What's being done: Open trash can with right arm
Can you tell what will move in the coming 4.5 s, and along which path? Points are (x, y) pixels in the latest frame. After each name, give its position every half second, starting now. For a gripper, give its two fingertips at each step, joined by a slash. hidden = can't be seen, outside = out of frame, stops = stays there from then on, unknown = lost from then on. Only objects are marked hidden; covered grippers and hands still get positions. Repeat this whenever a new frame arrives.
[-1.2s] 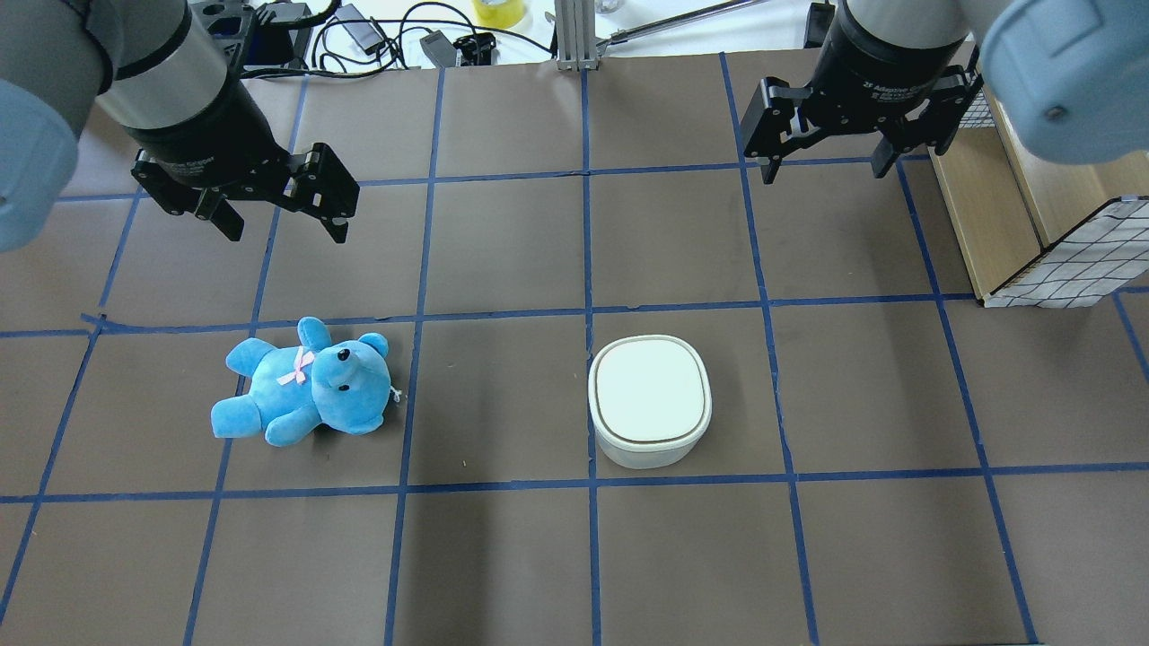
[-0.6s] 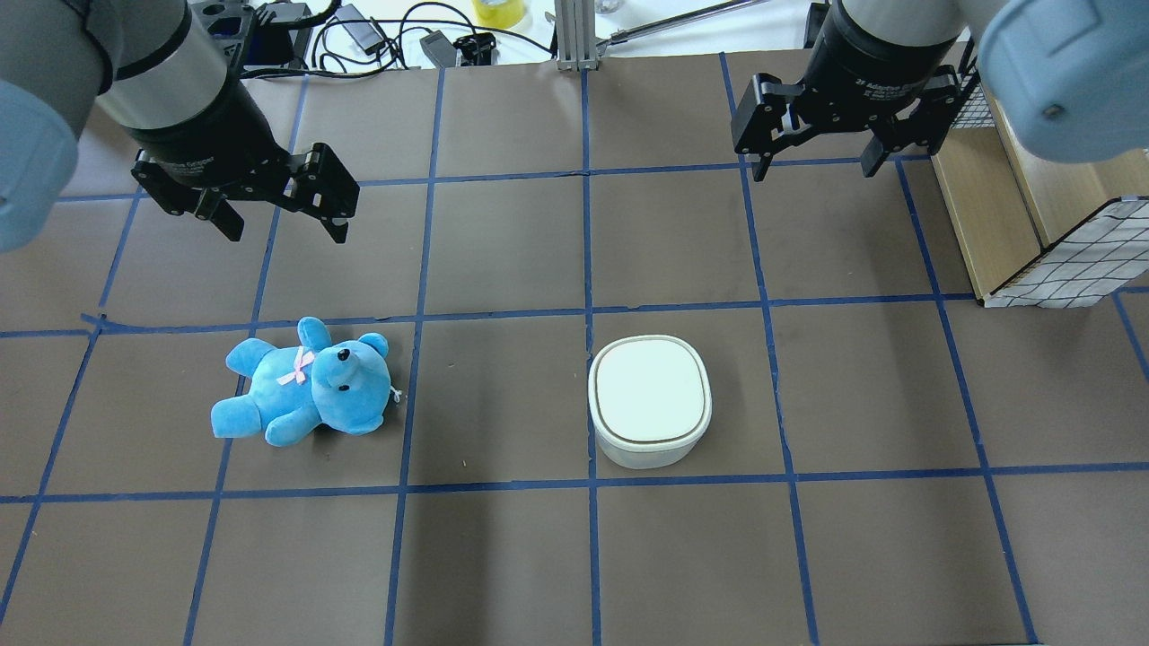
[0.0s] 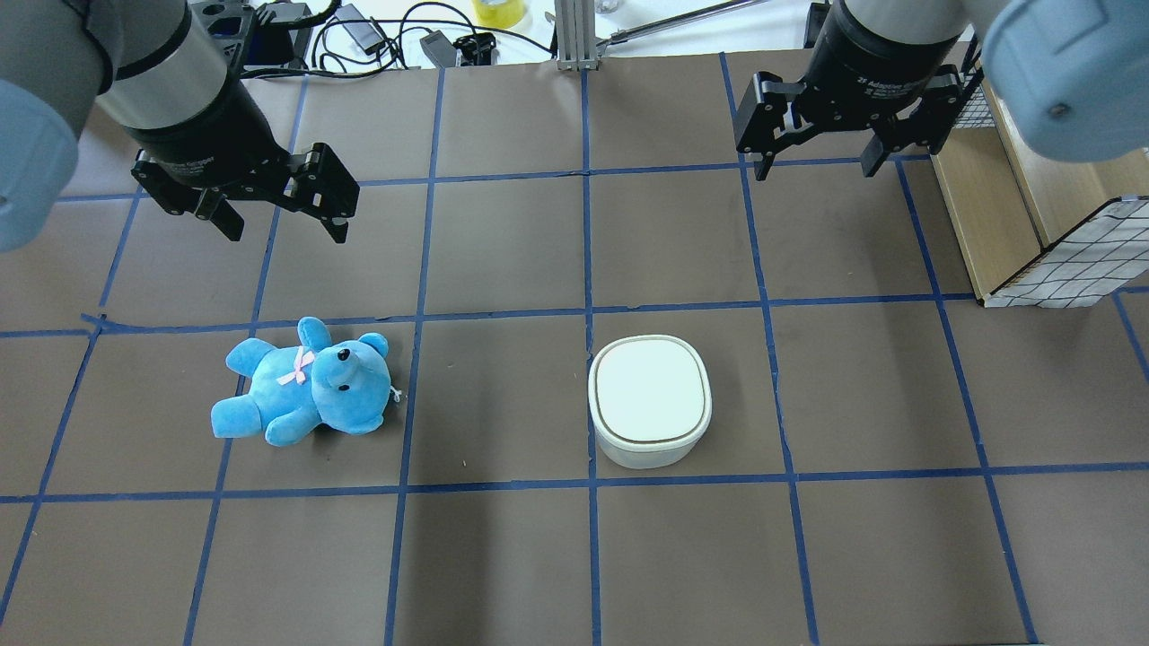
robot's right gripper: (764, 172)/(863, 169) (770, 204)/(826, 204) (726, 276)/(726, 276) (681, 348)/(681, 348) (678, 379)/(678, 379) (679, 384)/(679, 384) (660, 330)/(704, 332) (707, 194)/(809, 198) (757, 162)/(861, 164) (756, 163)/(860, 162)

